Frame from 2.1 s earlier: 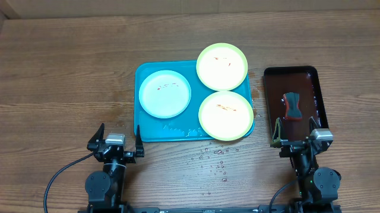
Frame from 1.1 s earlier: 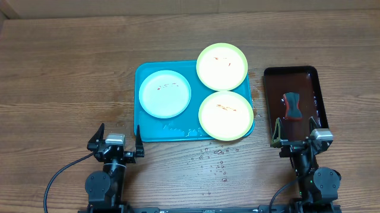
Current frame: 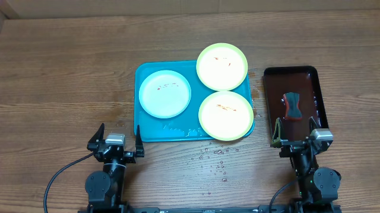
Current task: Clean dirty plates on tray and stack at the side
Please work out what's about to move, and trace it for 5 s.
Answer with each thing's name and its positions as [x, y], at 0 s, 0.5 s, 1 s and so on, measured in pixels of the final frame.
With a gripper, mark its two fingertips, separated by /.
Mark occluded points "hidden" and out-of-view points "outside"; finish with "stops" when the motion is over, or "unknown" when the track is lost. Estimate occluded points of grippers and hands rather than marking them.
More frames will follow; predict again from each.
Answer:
robot's left gripper: [105, 124]/[137, 126] [105, 124]/[137, 126] [105, 124]/[137, 126] [104, 124]/[137, 125] [99, 119]/[134, 121] [94, 94]/[130, 98] [101, 78]/[134, 82] [131, 103]/[151, 95] [151, 118]/[160, 111] [155, 113]/[156, 112] [142, 98]/[142, 98]
robot's right gripper: [278, 119]/[309, 118] [278, 119]/[309, 119] [278, 119]/[309, 118] [277, 119]/[308, 118] [279, 119]/[311, 117] [289, 107]/[325, 105] [285, 87]/[321, 90] [288, 85]/[313, 93] [324, 88]/[342, 103] [324, 89]/[341, 104] [318, 93]/[338, 105]

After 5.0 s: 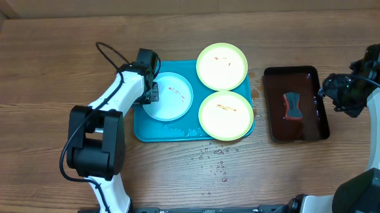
light blue plate: [167, 96] [169, 98] [169, 102] [172, 105] [172, 104] [173, 103] [173, 103] [173, 103] [173, 104] [174, 106] [175, 107]
red and dark green sponge: [292, 106] [292, 106] [292, 106] [289, 104] [267, 86] [245, 68] [222, 76] [198, 91] [183, 102] [187, 105] [183, 103]
robot's left gripper: [142, 98]/[142, 98] [148, 93]/[149, 93] [147, 96]/[147, 96] [149, 97]/[149, 97] [150, 96]/[150, 96] [150, 97]/[150, 97] [150, 97]/[150, 97] [150, 97]/[150, 97] [150, 97]/[150, 97] [151, 99]/[151, 99] [153, 104]/[159, 103]
robot's right gripper: [318, 93]/[338, 105] [305, 95]/[315, 100] [292, 97]/[303, 100] [290, 106]/[296, 107] [291, 107]/[291, 107] [261, 69]/[262, 69] [187, 89]/[187, 89] [190, 100]/[190, 100] [179, 105]/[179, 105] [186, 99]/[186, 99] [181, 102]/[181, 102]

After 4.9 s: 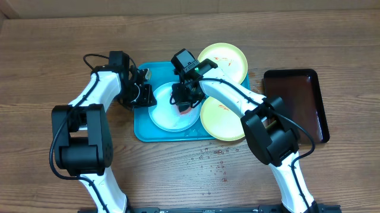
red and dark green sponge: [183, 102] [183, 104] [182, 102] [180, 101] [180, 101] [181, 102] [185, 102] [188, 102] [186, 101] [169, 112] [176, 96]
robot's left gripper: [152, 104]/[157, 103] [151, 112]/[158, 110] [140, 98]/[149, 95] [143, 117]/[155, 114] [148, 119]/[155, 116] [152, 118]/[152, 118] [150, 112]/[150, 112] [147, 111]/[147, 111] stops
robot's right gripper: [181, 102]/[181, 102] [181, 102]/[181, 102] [179, 100]/[179, 100] [179, 99]/[179, 99] [179, 99]/[179, 99] [179, 100]/[179, 100] [181, 100]/[181, 100] [190, 99]/[190, 99] [189, 101]/[189, 101] [169, 111]/[169, 111] [181, 93]/[181, 93]

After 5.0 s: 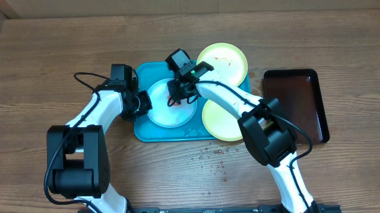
light blue plate: [171, 103] [173, 107] [165, 98] [158, 90] [156, 70] [160, 68] [171, 77] [131, 81] [105, 92] [93, 98] [94, 99]
red and dark green sponge: [176, 96] [183, 107] [192, 77] [245, 53] [264, 50] [265, 51] stops
robot's left gripper: [147, 109]/[147, 109] [148, 110]/[148, 110] [140, 98]/[140, 98] [128, 89]/[128, 89] [141, 68]/[141, 68] [135, 60]/[135, 60] [152, 73]/[152, 74] [103, 89]/[103, 89] [80, 105]/[80, 105] [69, 112]/[71, 110] [61, 105]/[72, 96]
robot's right gripper: [181, 93]/[181, 93] [184, 107]/[184, 107] [184, 81]/[184, 81] [253, 49]/[253, 49] [266, 51]/[266, 51] [267, 52]/[267, 52] [268, 54]/[268, 54] stops

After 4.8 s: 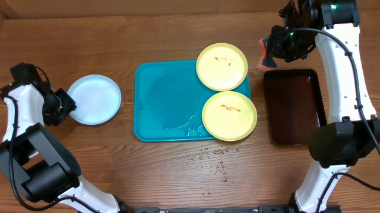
yellow plate: [222, 67] [222, 67] [222, 67] [222, 67] [219, 67] [194, 77] [173, 90] [172, 94] stops
red and dark green sponge: [266, 54] [266, 54] [266, 55] [266, 56] [266, 57] [262, 56] [258, 56] [258, 56] [258, 56] [258, 56] [243, 57]
robot's left gripper: [66, 118]/[75, 109] [102, 75]/[115, 69] [182, 71]/[195, 69] [192, 73]/[200, 72] [194, 69]/[195, 69] [168, 74]/[168, 74] [150, 82]/[150, 82] [142, 87]/[155, 88] [138, 89]/[154, 84] [148, 106]/[156, 102] [152, 109]/[154, 108]
robot's right gripper: [268, 55]/[268, 55] [268, 55]/[268, 55] [268, 56]/[269, 56] [269, 57]/[269, 57] [269, 57]/[269, 57] [268, 56]/[268, 56] [259, 56]/[259, 56] [259, 56]/[259, 56] [259, 56]/[259, 56] [259, 56]/[259, 56] [247, 56]/[247, 56]

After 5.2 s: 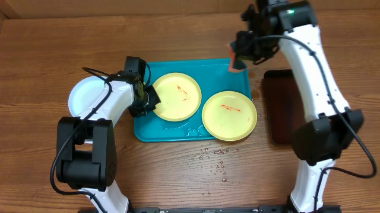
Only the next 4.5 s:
yellow plate: [175, 97] [175, 98] [176, 100] [176, 102] [177, 103] [176, 102] [177, 101] [176, 97] [170, 94] [165, 90]
red and dark green sponge: [236, 57] [191, 85] [192, 95] [185, 104] [176, 110] [172, 104] [173, 111] [189, 97] [203, 75] [217, 52]
robot's left gripper: [152, 108]/[152, 108] [151, 107]/[151, 107] [151, 107]/[151, 107] [151, 107]/[151, 107] [154, 107]/[154, 107] [152, 107]/[153, 107] [151, 108]/[151, 108] [155, 106]/[155, 106] [153, 105]/[153, 105] [146, 93]/[146, 93]
robot's right gripper: [233, 57]/[233, 57] [192, 84]/[192, 84] [191, 93]/[191, 93] [177, 103]/[177, 103] [193, 104]/[193, 104] [184, 89]/[184, 89] [172, 115]/[172, 115] [190, 93]/[190, 93] [176, 91]/[176, 91] [203, 60]/[203, 60]

